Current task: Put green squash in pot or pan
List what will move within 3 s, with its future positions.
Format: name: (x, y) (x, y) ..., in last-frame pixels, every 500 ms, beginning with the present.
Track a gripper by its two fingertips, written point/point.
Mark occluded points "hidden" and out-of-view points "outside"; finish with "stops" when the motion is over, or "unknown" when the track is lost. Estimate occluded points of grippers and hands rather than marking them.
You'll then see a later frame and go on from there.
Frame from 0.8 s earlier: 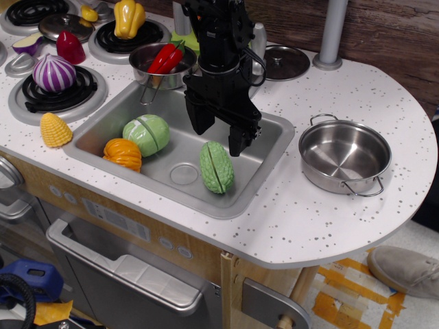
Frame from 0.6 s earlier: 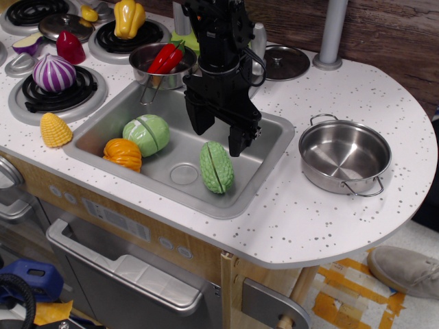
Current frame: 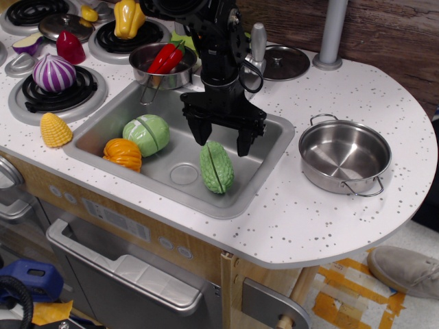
green bumpy squash: (217, 167) (217, 167) (217, 167) (219, 165) (230, 151) (241, 138) (252, 125)
black gripper: (201, 145)/(242, 156) (204, 157)/(248, 158) (202, 176)/(244, 173) (203, 188)/(243, 182) (211, 172)/(253, 173) (220, 156)/(263, 163) (228, 141)/(273, 154)

